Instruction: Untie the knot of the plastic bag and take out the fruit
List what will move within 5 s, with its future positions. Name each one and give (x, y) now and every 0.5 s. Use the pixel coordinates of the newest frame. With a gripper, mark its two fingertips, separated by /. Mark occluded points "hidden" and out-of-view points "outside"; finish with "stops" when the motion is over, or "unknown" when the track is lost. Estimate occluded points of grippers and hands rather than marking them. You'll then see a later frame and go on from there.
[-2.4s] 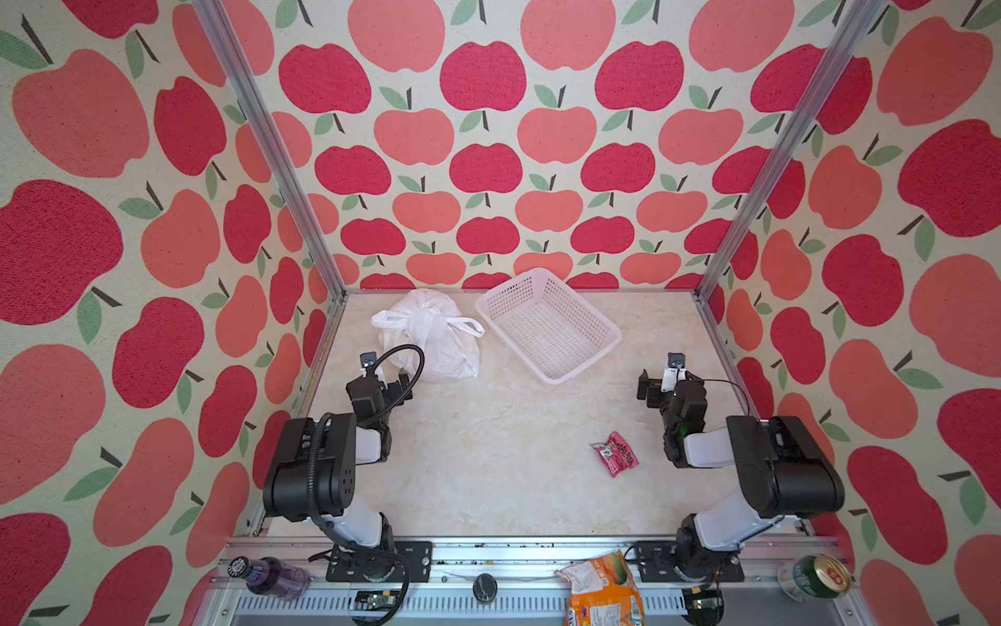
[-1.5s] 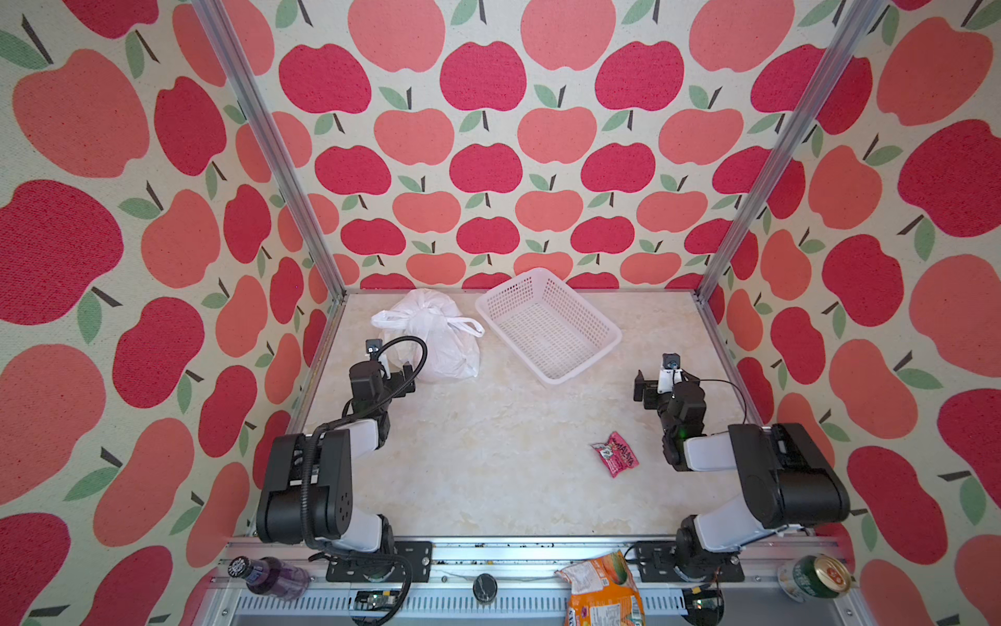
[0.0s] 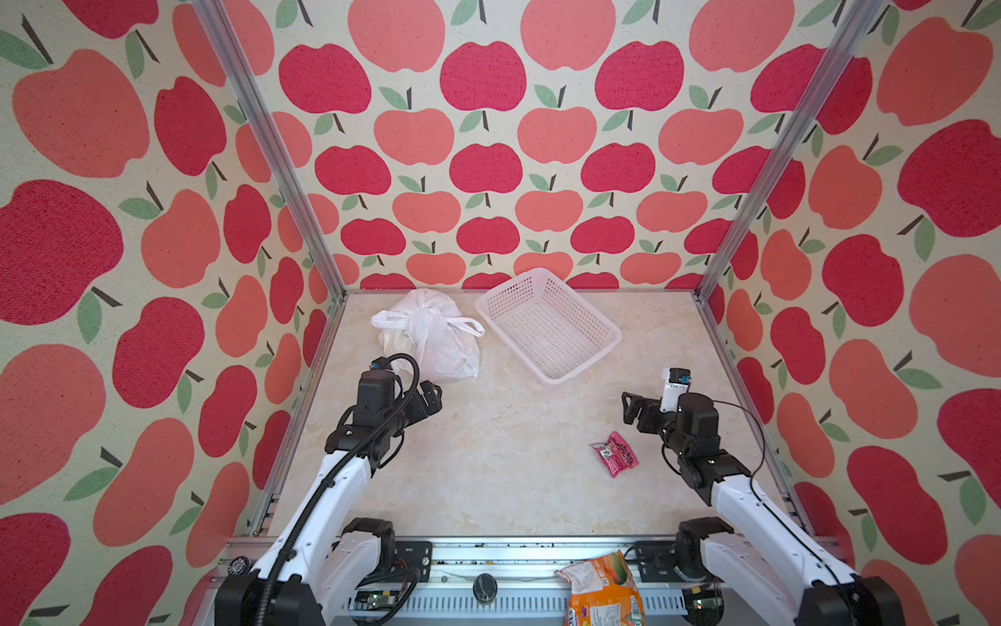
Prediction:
white plastic bag: (429, 335) (430, 332) (435, 338) (453, 384) (459, 399) (466, 405) stops
left gripper: (413, 388)/(436, 385) (427, 358)/(445, 358) (453, 358)/(462, 359) (487, 409)/(494, 412) (502, 431)/(518, 438) (475, 394)/(502, 394) (444, 394)/(465, 393) (428, 388)/(448, 387) (425, 387)/(439, 388) (436, 377)/(449, 380) (435, 374)/(448, 376)
right gripper: (624, 394)/(649, 399) (629, 389)/(652, 397) (629, 384)/(653, 394) (630, 381)/(653, 392) (633, 384)/(658, 396) (613, 394)/(637, 401) (533, 401)/(557, 396) (489, 391)/(514, 380) (490, 409)/(512, 396) (478, 435)/(494, 418) (501, 425)/(511, 412)

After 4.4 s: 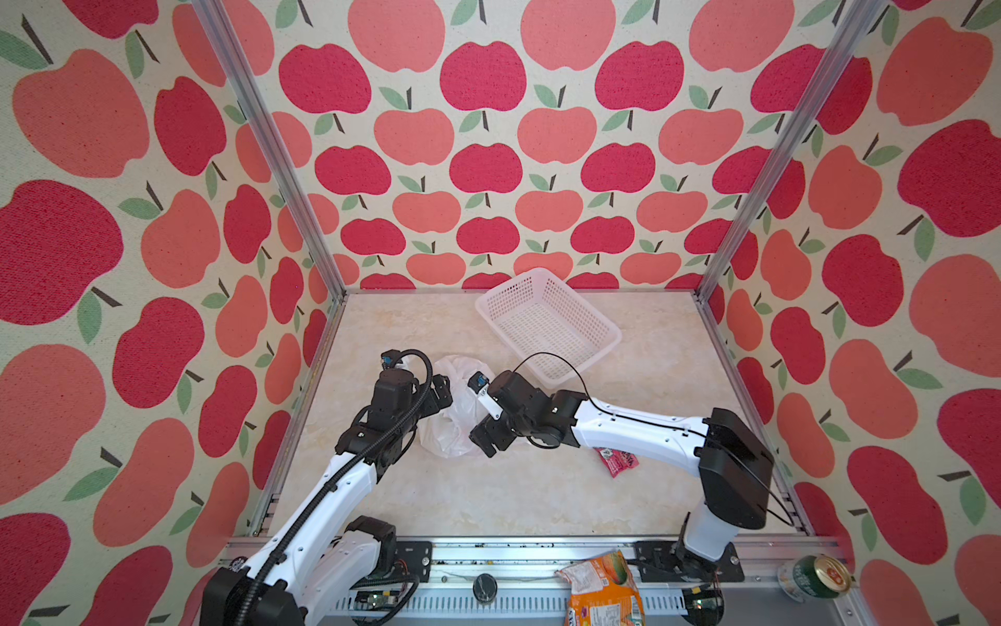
white plastic bag: (466, 407) (470, 407) (474, 408) (476, 409) (476, 409) (473, 408) (474, 407) (477, 406) (482, 405) stops
left gripper: (436, 377)/(449, 380) (435, 374)/(448, 376) (444, 373)/(455, 378) (460, 380)/(467, 388) (460, 390)/(463, 394) (451, 391)/(454, 396) (441, 391)/(445, 396) (436, 392)/(439, 396) (432, 392)/(435, 397) (427, 393)/(430, 398) (423, 394)/(426, 398)
right gripper: (474, 437)/(491, 419) (496, 427)/(508, 414) (506, 422)/(515, 411) (500, 420)/(508, 412) (502, 417)/(506, 413) (505, 418)/(509, 413) (508, 415)/(512, 411) (520, 409)/(524, 405) (535, 402)/(538, 399) (549, 394)/(552, 391) (558, 393)/(561, 390)

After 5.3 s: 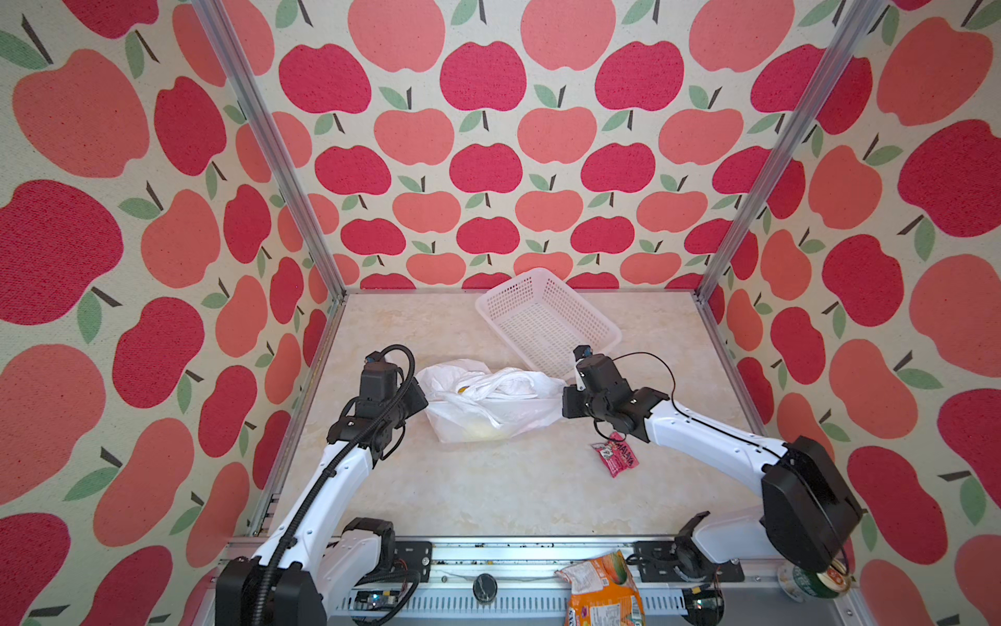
left gripper: (421, 394)/(424, 399) (417, 388)/(424, 395) (413, 382)/(424, 390) (432, 395)/(452, 393) (464, 421)/(489, 427) (474, 431)/(496, 438) (434, 432)/(459, 438) (461, 430)/(481, 438) (493, 415)/(507, 423) (474, 383)/(486, 390) (460, 381)/(465, 384)
right gripper: (563, 393)/(566, 390) (561, 393)/(573, 390) (559, 393)/(580, 391) (510, 416)/(532, 405) (517, 406)/(546, 385) (535, 399)/(548, 388) (511, 415)/(544, 385) (535, 396)/(540, 391) (543, 394)/(547, 391) (551, 396)/(555, 393) (554, 398)/(558, 395)

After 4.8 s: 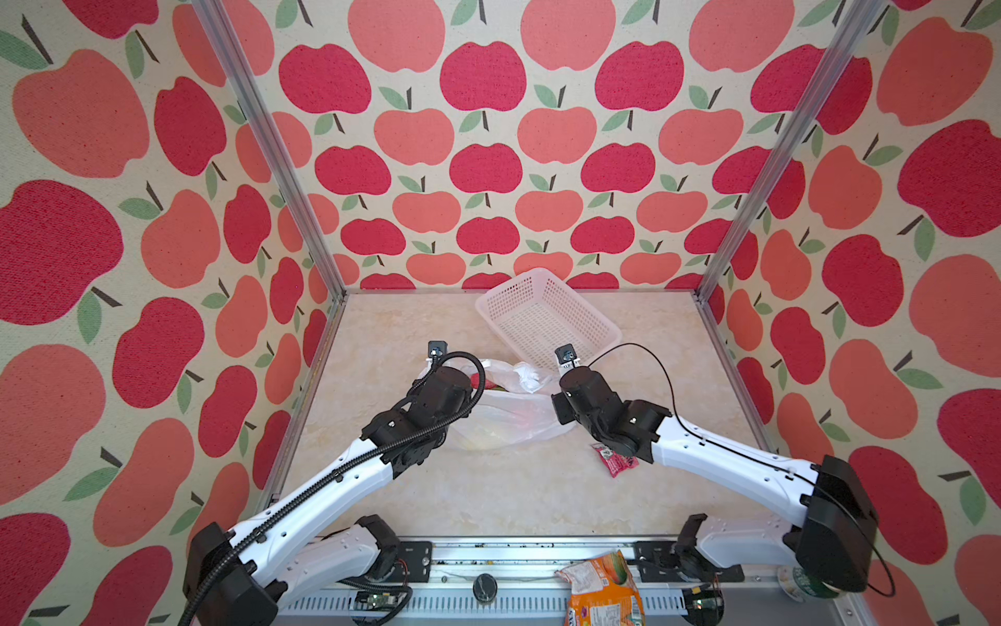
white plastic bag: (496, 404) (497, 402) (496, 399) (493, 398) (482, 385) (456, 349) (464, 392) (466, 401) stops
red fruit: (483, 383) (479, 380) (479, 382) (482, 383) hidden hidden (450, 380) (447, 381) (448, 381) (449, 383) hidden
green fruit: hidden hidden hidden (499, 396) hidden hidden (469, 383) stops
orange fruit: hidden hidden (524, 404) (519, 404) hidden hidden (494, 385) (486, 394) (487, 394) (489, 394) (496, 393)
left gripper: (461, 385)/(466, 388) (459, 374)/(463, 377) (466, 368)/(471, 371) (461, 368)/(466, 371) (436, 351)/(440, 354) (405, 323)/(409, 326) (407, 391)/(412, 394) (399, 375)/(410, 373) (399, 330)/(422, 319) (455, 368)/(473, 355) (467, 389)/(487, 376)
right gripper: (554, 398)/(558, 394) (553, 399)/(557, 396) (540, 394)/(544, 391) (535, 382)/(540, 379) (541, 362)/(546, 361) (519, 319)/(524, 317) (531, 365)/(536, 363) (533, 400)/(538, 399) (538, 401)/(542, 400) (541, 399)/(545, 398) (549, 394)/(554, 393)

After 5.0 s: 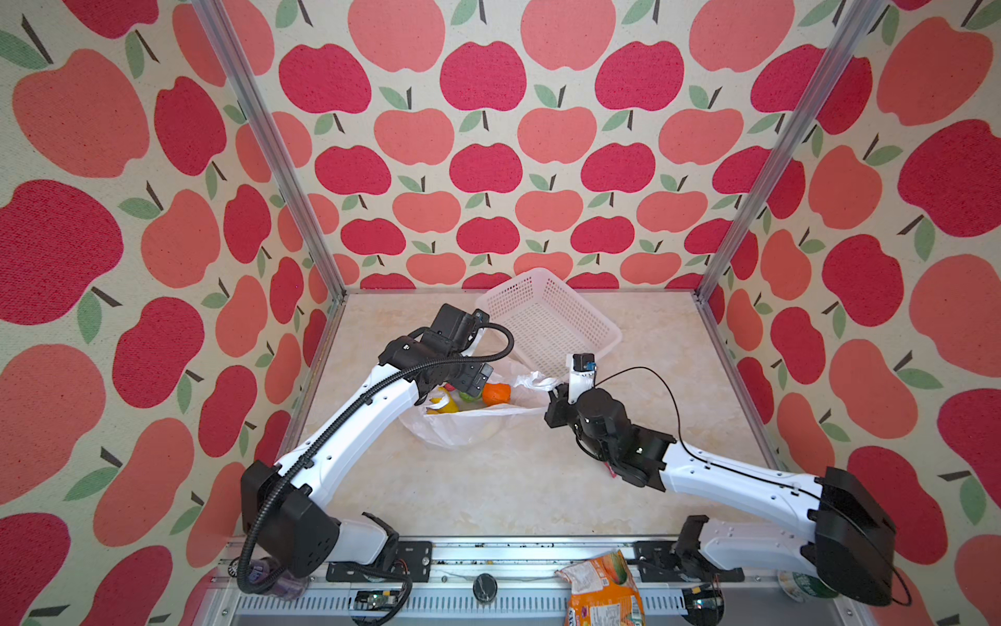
white plastic bag: (471, 401) (472, 401) (468, 395) (465, 369) (469, 387) (463, 416) stops
round yellow fruit: (446, 402) (443, 401) (472, 386) (488, 372) hidden hidden hidden hidden hidden hidden hidden
orange fruit: (496, 393) (496, 393) (502, 394) hidden (474, 374) hidden (496, 404) stops
left gripper: (468, 390)/(488, 376) (464, 382)/(472, 377) (463, 349)/(468, 347) (460, 310)/(465, 310) (474, 347)/(479, 349) (513, 405)/(518, 408) (496, 404)/(501, 407) (487, 404)/(492, 407) stops
right gripper: (549, 394)/(554, 393) (546, 388)/(554, 389) (537, 387)/(558, 385) (529, 385)/(563, 385) (521, 396)/(552, 391) (515, 437)/(541, 419) (518, 451)/(543, 434) (508, 466)/(529, 450) (494, 468)/(513, 449) (502, 452)/(519, 433) (507, 446)/(522, 427)

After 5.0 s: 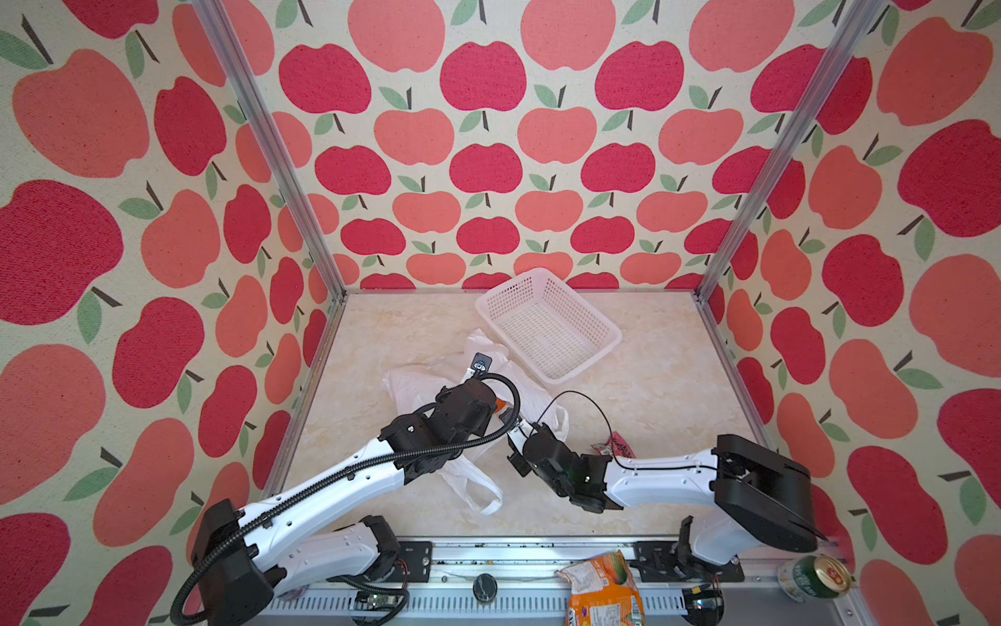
long yellow fruit: hidden hidden hidden hidden hidden (472, 413) hidden hidden (471, 418) (482, 420) (500, 421)
round yellow fruit: hidden hidden hidden hidden (477, 394) (472, 397) hidden hidden hidden (465, 406) (455, 407)
red fruit: hidden hidden hidden hidden (460, 432) (465, 432) (455, 434) (449, 438) (447, 443) stops
left gripper: (482, 404)/(486, 407) (477, 402)/(482, 405) (473, 403)/(478, 407) (471, 403)/(476, 406) (463, 400)/(467, 403) (457, 398)/(462, 401) (457, 398)/(461, 401) (453, 398)/(458, 401) (452, 399)/(457, 402) (450, 400)/(455, 403) (440, 402)/(444, 405)
right gripper: (507, 446)/(522, 427) (474, 457)/(490, 435) (470, 443)/(485, 425) (468, 436)/(482, 418) (472, 434)/(485, 414) (476, 432)/(490, 412) (456, 437)/(472, 418) (451, 437)/(467, 418) (467, 432)/(481, 417) (483, 434)/(496, 421) (502, 437)/(515, 423)

